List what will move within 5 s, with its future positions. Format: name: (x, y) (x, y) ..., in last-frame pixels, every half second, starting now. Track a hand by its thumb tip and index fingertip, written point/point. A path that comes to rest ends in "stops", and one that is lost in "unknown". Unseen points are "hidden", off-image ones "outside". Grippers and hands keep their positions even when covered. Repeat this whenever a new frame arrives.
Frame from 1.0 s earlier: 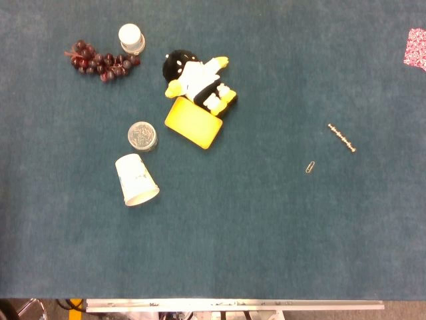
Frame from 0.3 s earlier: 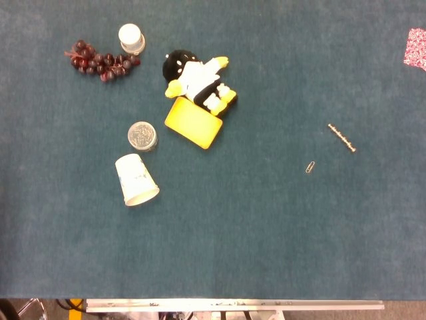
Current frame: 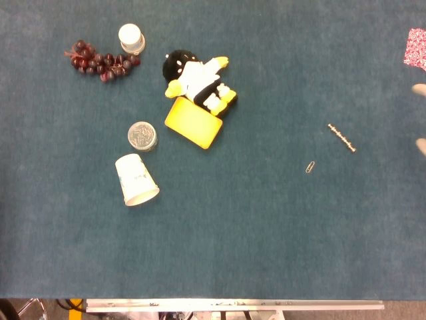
beaded silver hair clip: (342, 137) (342, 137) (342, 137) (342, 138) (338, 142) (337, 145) stops
robot hand: (418, 141)/(413, 89) (366, 147)/(355, 105) (348, 153)/(339, 117) (344, 157)/(335, 125) (333, 159)/(325, 135) (330, 145)/(325, 136) (330, 150)/(328, 141) (328, 149)/(325, 140) (326, 149)/(324, 141) stops

